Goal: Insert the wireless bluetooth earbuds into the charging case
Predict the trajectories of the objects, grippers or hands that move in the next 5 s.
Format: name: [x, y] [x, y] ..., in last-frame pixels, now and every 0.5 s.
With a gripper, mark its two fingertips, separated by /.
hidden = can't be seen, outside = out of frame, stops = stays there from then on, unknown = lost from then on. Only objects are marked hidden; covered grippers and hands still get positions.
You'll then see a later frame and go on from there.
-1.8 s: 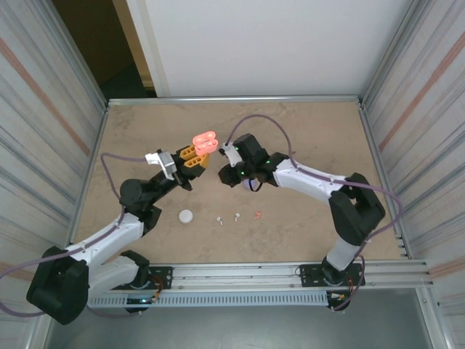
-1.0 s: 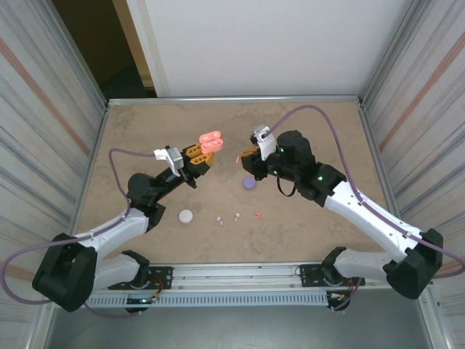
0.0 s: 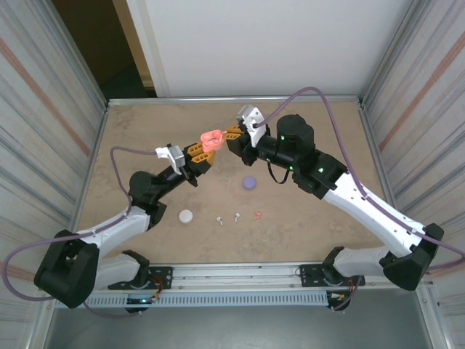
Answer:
pink earbud: [221, 135] [211, 136] [206, 140] [206, 141] [208, 144] stops
robot's right gripper: [225, 135]/[228, 131] [215, 134]/[217, 131] [210, 136]/[213, 133] [209, 139]/[212, 135] [207, 143]/[214, 133] [210, 144]/[225, 121] [235, 140]/[258, 119] [251, 136]/[273, 127] [259, 153]/[278, 154] [259, 192]/[275, 192] [255, 211]/[271, 210]

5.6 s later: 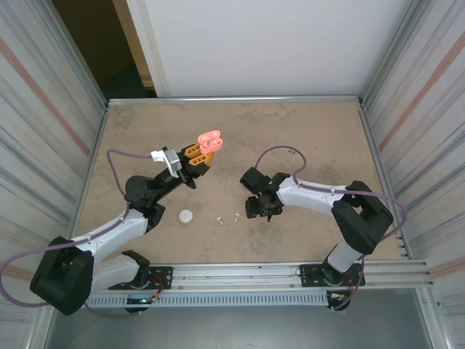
pink charging case: [210, 142] [210, 142] [210, 142] [210, 142] [210, 142] [211, 142] [211, 142] [211, 142] [213, 142] [217, 142] [221, 140]
pink earbud: [206, 146] [206, 146] [206, 146] [207, 146] [207, 147] [207, 147] [207, 147] [207, 147] [209, 147] [213, 146] [217, 144]
robot's left gripper: [209, 149]/[212, 153] [209, 149]/[212, 153] [209, 149]/[212, 153] [210, 149]/[212, 154] [210, 149]/[212, 154] [210, 149]/[212, 154] [210, 150]/[213, 154] [210, 150]/[213, 154] [212, 150]/[215, 154] [216, 149]/[219, 153] [219, 147]/[221, 151]
robot's right gripper: [252, 212]/[268, 210] [254, 215]/[268, 212] [257, 218]/[269, 215] [260, 217]/[270, 214] [255, 210]/[266, 208] [253, 212]/[263, 209] [255, 213]/[262, 211] [256, 212]/[261, 211] [255, 195]/[261, 193] [251, 164]/[256, 162] [247, 141]/[253, 139]

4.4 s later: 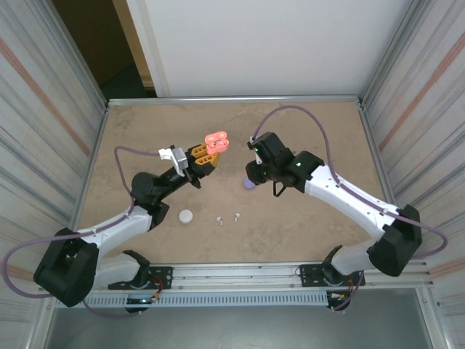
pink earbud: hidden hidden [240, 133] [227, 134] [226, 135] [225, 137] [225, 138] stops
robot's right gripper: [251, 170]/[257, 168] [249, 146]/[255, 143] [237, 129]/[243, 126] [228, 130]/[234, 127] [229, 132]/[234, 129] [229, 136]/[234, 133] [226, 137]/[234, 133] [224, 137]/[237, 130] [243, 129]/[257, 122] [237, 137]/[247, 129] [224, 147]/[229, 132]

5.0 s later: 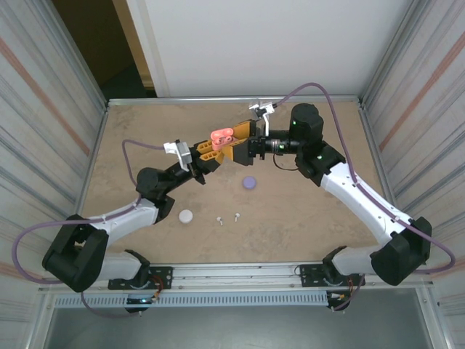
pink charging case: [222, 140] [222, 140] [224, 142] [224, 142] [224, 143] [225, 143] [225, 144] [224, 144] [227, 144] [235, 155] [232, 163]
robot's left gripper: [221, 146]/[223, 150] [221, 146]/[223, 150] [222, 146]/[224, 151] [222, 147]/[224, 151] [223, 147]/[224, 151] [223, 147]/[225, 152] [224, 148]/[225, 152] [222, 143]/[227, 155] [216, 142]/[224, 156] [202, 142]/[213, 158] [192, 142]/[207, 158]
robot's right gripper: [224, 148]/[229, 132] [223, 150]/[227, 130] [224, 155]/[226, 131] [235, 155]/[240, 130] [235, 159]/[238, 137] [230, 151]/[231, 137] [228, 147]/[229, 141] [229, 147]/[230, 141] [232, 147]/[233, 142] [240, 159]/[242, 155] [235, 165]/[237, 164]

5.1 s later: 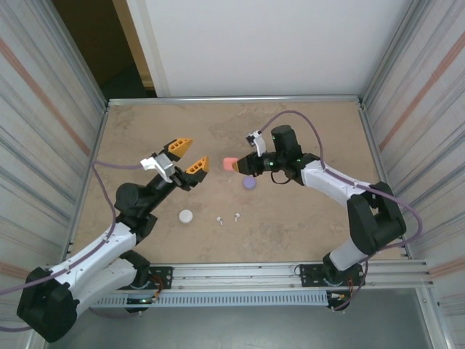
pink charging case: [232, 164] [228, 167] [225, 170] [223, 173] [224, 177] [224, 179] [223, 180] [223, 180] hidden hidden hidden
robot's left gripper: [192, 142]/[207, 158] [191, 141]/[206, 157] [190, 141]/[206, 157] [191, 141]/[206, 157] [193, 142]/[208, 157] [193, 142]/[208, 157] [193, 142]/[208, 157] [192, 141]/[208, 156] [185, 138]/[202, 151] [162, 136]/[182, 140] [132, 156]/[149, 147]
robot's right gripper: [234, 165]/[236, 163] [227, 165]/[229, 164] [224, 168]/[227, 167] [225, 173]/[227, 173] [225, 176]/[227, 175] [225, 177]/[229, 177] [230, 172]/[237, 171] [233, 170]/[244, 165] [226, 185]/[239, 168] [217, 208]/[220, 181] [204, 217]/[198, 190]

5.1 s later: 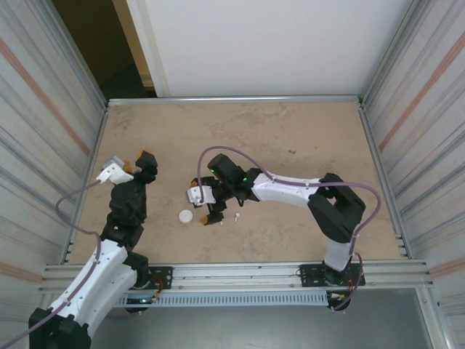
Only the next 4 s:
white round charging case: [186, 216] [186, 216] [186, 216] [185, 216] [185, 215] [190, 203] [213, 173] [244, 151] [262, 139]
robot's left gripper: [128, 161]/[144, 150] [122, 167]/[136, 154] [122, 168]/[136, 155] [122, 168]/[136, 156] [122, 169]/[136, 156] [123, 169]/[137, 156] [136, 159]/[151, 150] [179, 130]/[191, 131] [215, 123]/[224, 130]
robot's right gripper: [200, 219]/[192, 193] [195, 224]/[185, 201] [192, 225]/[182, 204] [189, 222]/[181, 206] [188, 221]/[183, 210] [191, 211]/[188, 200] [215, 176]/[216, 163] [246, 154]/[253, 142] [260, 145]/[270, 133]

